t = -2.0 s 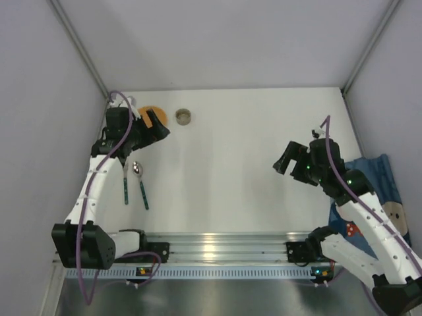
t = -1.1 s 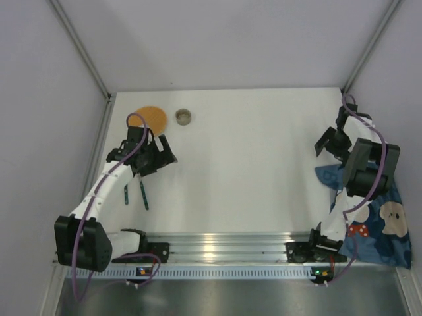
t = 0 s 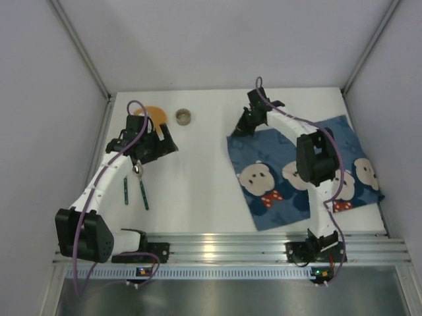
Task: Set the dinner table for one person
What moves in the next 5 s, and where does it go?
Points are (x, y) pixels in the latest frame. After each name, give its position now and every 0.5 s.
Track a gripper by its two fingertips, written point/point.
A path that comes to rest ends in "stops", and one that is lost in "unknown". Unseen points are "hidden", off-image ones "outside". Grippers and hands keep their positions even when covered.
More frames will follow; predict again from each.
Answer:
blue cartoon placemat: (304, 173) (243, 150) (243, 149) (247, 161) (250, 167) stops
round orange plate: (147, 122) (147, 122) (147, 122) (147, 122) (147, 122) (147, 122) (147, 122) (148, 121) (150, 119) (153, 112) (160, 101)
robot's left gripper: (157, 157)/(177, 149) (180, 160)/(201, 156) (194, 177)/(214, 175) (187, 184)/(207, 183) (171, 201)/(192, 197) (165, 197)/(187, 190) (152, 134)/(171, 122) (144, 141)/(156, 126) (145, 136)/(149, 127) (147, 128)/(147, 128) (144, 107)/(145, 107)
robot's right gripper: (232, 135)/(232, 135) (218, 119)/(227, 137) (260, 142)/(268, 154) (263, 181)/(263, 181) (270, 197)/(270, 198) (269, 197)/(270, 197) (267, 158)/(284, 167) (267, 163)/(285, 171) (265, 159)/(283, 167) stops

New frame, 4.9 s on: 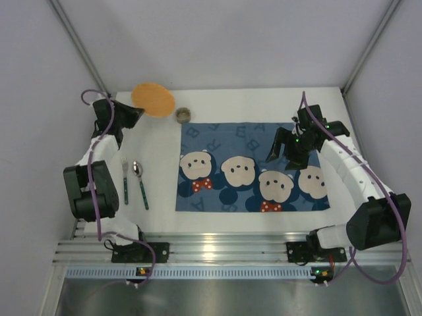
round orange plate: (153, 99) (211, 115) (256, 165) (250, 169) stops
small beige cup: (183, 115) (183, 115) (183, 115) (183, 115) hidden (183, 115) (183, 115) (184, 115) (202, 119) (239, 129) (250, 143)
robot's left gripper: (143, 110)/(144, 110) (199, 123)/(199, 123) (238, 165)/(238, 165) (232, 169)/(233, 169) (199, 131)/(207, 125) (177, 115)/(185, 110) (173, 120)/(181, 116) (177, 118)/(178, 118) (186, 113)/(186, 113) (232, 127)/(233, 127) (242, 140)/(243, 140)
robot's right gripper: (267, 161)/(285, 168) (270, 161)/(288, 168) (274, 167)/(292, 175) (274, 171)/(292, 179) (274, 172)/(293, 179) (274, 167)/(293, 174) (273, 162)/(291, 170) (273, 162)/(291, 169) (263, 138)/(282, 145) (242, 134)/(261, 138) (251, 149)/(257, 151)

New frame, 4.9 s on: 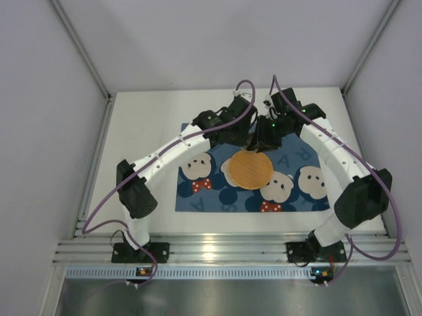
small beige cup: (249, 143) (253, 143) (275, 134) (285, 135) stops
green-handled spoon: hidden hidden (141, 185) (141, 185) (141, 185) (142, 183) (145, 178) (149, 172) (183, 161) (266, 163) (277, 166)
robot's left gripper: (242, 140)/(242, 140) (232, 138)/(256, 144) (181, 136)/(205, 134) (156, 152)/(179, 146) (140, 171)/(161, 162) (134, 186)/(155, 178) (143, 183)/(153, 179) (148, 179)/(149, 179) (180, 134)/(181, 134) (269, 156)/(270, 156) (286, 165)/(287, 165)
robot's right gripper: (251, 149)/(256, 151) (255, 150)/(262, 151) (278, 137)/(284, 140) (285, 142)/(290, 145) (284, 138)/(300, 149) (287, 142)/(304, 155) (288, 154)/(300, 163) (289, 155)/(299, 162) (289, 149)/(308, 163) (298, 156)/(319, 171) (302, 165)/(325, 179)

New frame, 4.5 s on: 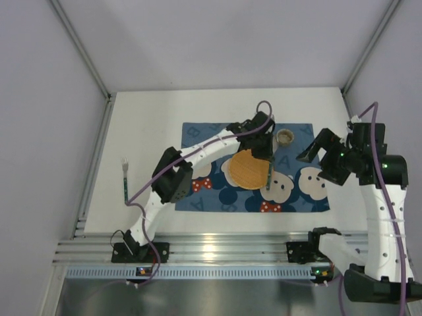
green-handled spoon: (272, 163) (277, 166) (282, 169) (286, 171) stops
green-handled fork: (125, 181) (125, 181) (125, 181) (125, 181) (125, 181) (125, 181) (126, 181) (142, 150) (195, 138) (222, 163) (217, 167)
robot's left gripper: (272, 159)/(272, 159) (287, 165)/(288, 165) (284, 168)/(289, 167) (276, 164)/(286, 163) (137, 154)/(149, 148) (117, 182)/(130, 176) (125, 186)/(130, 183) (128, 177)/(130, 176) (198, 136)/(200, 135) (224, 167)/(226, 166) (217, 171)/(219, 171)
robot's right gripper: (298, 157)/(319, 173) (302, 165)/(325, 179) (303, 166)/(325, 180) (301, 168)/(324, 182) (296, 166)/(318, 181) (294, 165)/(315, 180) (295, 165)/(316, 181) (295, 162)/(315, 179) (297, 165)/(319, 181) (301, 171)/(323, 186) (302, 172)/(325, 186)

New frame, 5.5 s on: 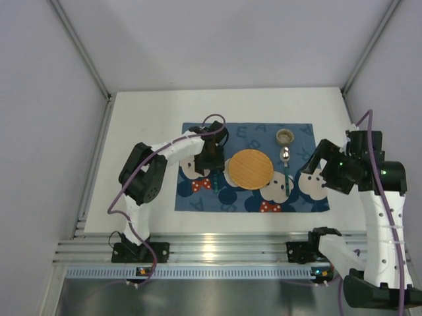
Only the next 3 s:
robot's left gripper: (204, 174)/(219, 173) (146, 143)/(166, 139) (138, 163)/(158, 161) (136, 158)/(155, 155) (140, 156)/(160, 154) stops
robot's right gripper: (302, 170)/(326, 183) (308, 162)/(331, 173) (307, 170)/(330, 179) (303, 164)/(324, 174) (296, 147)/(315, 156) (293, 161)/(313, 169) (297, 156)/(319, 162)

